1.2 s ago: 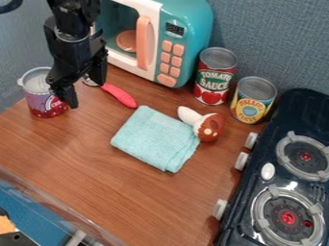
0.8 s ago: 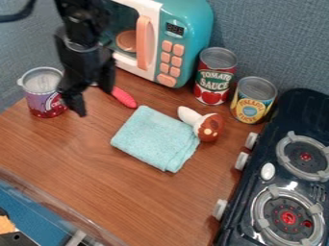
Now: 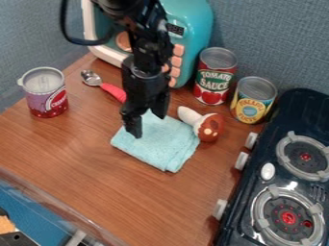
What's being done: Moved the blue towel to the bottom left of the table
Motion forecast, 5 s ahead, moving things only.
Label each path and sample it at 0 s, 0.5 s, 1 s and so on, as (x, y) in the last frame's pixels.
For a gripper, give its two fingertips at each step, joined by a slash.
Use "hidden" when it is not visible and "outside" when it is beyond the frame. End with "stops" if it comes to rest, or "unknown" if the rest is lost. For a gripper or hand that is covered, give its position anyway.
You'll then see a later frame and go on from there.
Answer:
light blue towel: (156, 139) (156, 139) (156, 147) (155, 168) (133, 179) (93, 167) (59, 153) (57, 150) stops
black robot gripper: (138, 137)/(161, 118) (146, 148)/(168, 131) (146, 157)/(169, 139) (143, 178)/(167, 157) (120, 188)/(144, 165) (80, 178)/(103, 155) (46, 160)/(68, 137) (51, 153)/(73, 128) (52, 137)/(77, 108) stops

